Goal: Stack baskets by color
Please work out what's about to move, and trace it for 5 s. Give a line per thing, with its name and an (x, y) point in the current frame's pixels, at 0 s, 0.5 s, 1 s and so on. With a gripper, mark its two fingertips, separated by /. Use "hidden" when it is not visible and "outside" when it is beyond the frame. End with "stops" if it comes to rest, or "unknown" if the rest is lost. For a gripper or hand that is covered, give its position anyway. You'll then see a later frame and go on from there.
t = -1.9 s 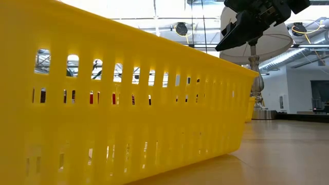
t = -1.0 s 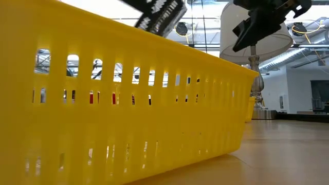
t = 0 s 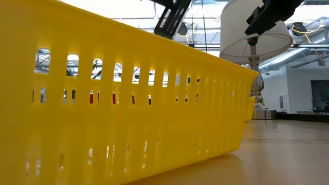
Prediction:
black plastic basket: (173, 14) (170, 30) (167, 45) (162, 82) (162, 88) (162, 88) (163, 89) (163, 92) (163, 95) (163, 109) (163, 109)
left gripper: (171, 8)/(174, 6) (167, 25)/(169, 23) (162, 41)/(165, 40) (157, 76)/(160, 75) (156, 82)/(159, 80) (155, 82)/(158, 80) (155, 83)/(158, 82) (155, 86)/(158, 85) (154, 89)/(158, 88) (150, 73)/(162, 69) (140, 42)/(151, 37)
right gripper: (245, 32)/(247, 34) (244, 33)/(246, 35) (243, 34)/(245, 36) (243, 34)/(245, 36) (243, 34)/(245, 36) (243, 34)/(245, 36) (243, 34)/(245, 36) (243, 34)/(245, 36) (243, 34)/(245, 36) (238, 31)/(240, 34) (220, 44)/(222, 47)

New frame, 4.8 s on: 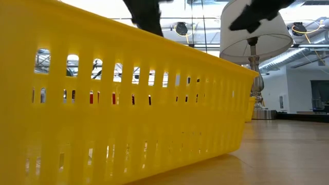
yellow plastic basket: (118, 100) (118, 100) (118, 100) (118, 100) (118, 100) (118, 100) (118, 100) (118, 100) (118, 100) (117, 102) (112, 103)
left gripper: (153, 45)/(164, 39) (120, 37)/(131, 35) (101, 33)/(111, 33) (101, 35)/(111, 34) (101, 35)/(111, 34) (101, 35)/(111, 34) (103, 34)/(113, 33) (105, 34)/(115, 33) (112, 33)/(119, 32) (116, 33)/(121, 32) (118, 34)/(121, 32)
right gripper: (229, 28)/(232, 30) (205, 69)/(208, 71) (191, 97)/(196, 99) (194, 103)/(198, 105) (195, 100)/(199, 102) (197, 85)/(204, 86) (203, 57)/(219, 51) (208, 29)/(234, 17) (210, 37)/(256, 16) (215, 63)/(255, 56) (217, 81)/(250, 84)

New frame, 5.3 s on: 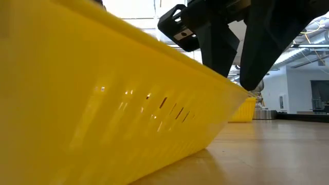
yellow plastic basket: (108, 102) (105, 99) (100, 104) (100, 104) (108, 97) (158, 34) (191, 18) (209, 16) (212, 19) (212, 33) (216, 57)
right gripper: (217, 86)/(248, 90) (194, 67)/(232, 72) (186, 73)/(230, 72) (202, 94)/(215, 99) (198, 85)/(206, 90) (215, 16)/(219, 21) (230, 1)/(233, 3) (236, 3)/(239, 6) (231, 9)/(234, 12) (229, 24)/(232, 27) (233, 48)/(236, 51)

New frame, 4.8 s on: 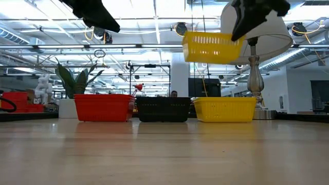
yellow plastic basket: (213, 48) (219, 70) (222, 75) (224, 83) (223, 91) (223, 97) (223, 102) (224, 107) stops
left gripper: (117, 32)/(120, 29) (117, 32)/(120, 29) (117, 32)/(120, 29) (117, 32)/(120, 29) (117, 32)/(120, 29) (119, 30)/(121, 27) (121, 27)/(123, 24) (123, 24)/(125, 21) (118, 6)/(120, 4) (104, 19)/(106, 17) (95, 33)/(97, 31)
right gripper: (231, 39)/(233, 42) (237, 61)/(239, 64) (241, 67)/(243, 70) (242, 76)/(245, 79) (241, 82)/(244, 86) (239, 76)/(242, 79) (236, 62)/(239, 64) (233, 47)/(236, 50) (243, 2)/(246, 5) (252, 14)/(253, 17) (259, 21)/(260, 25)

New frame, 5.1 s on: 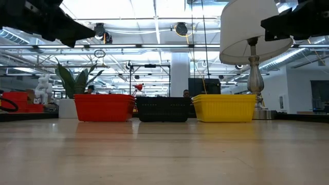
left gripper: (94, 36)/(96, 33) (90, 41)/(93, 39) (87, 47)/(89, 45) (79, 42)/(81, 40) (70, 40)/(72, 38) (64, 40)/(66, 37) (64, 36)/(66, 34) (64, 34)/(66, 32) (64, 35)/(66, 32) stops
right gripper: (261, 22)/(262, 26) (268, 26)/(269, 30) (270, 30)/(272, 34) (273, 35)/(275, 39) (272, 32)/(274, 36) (269, 29)/(270, 33) (267, 33)/(269, 36) (256, 43)/(258, 46) stops

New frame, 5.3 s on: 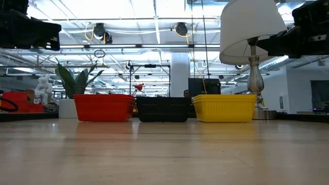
left gripper: (60, 30)/(62, 27) (64, 34)/(66, 32) (66, 35)/(68, 33) (69, 36)/(71, 34) (71, 38)/(73, 35) (69, 38)/(71, 35) (69, 34)/(71, 32) (69, 34)/(71, 32) (70, 37)/(72, 34) (70, 39)/(72, 37) (70, 41)/(72, 39)

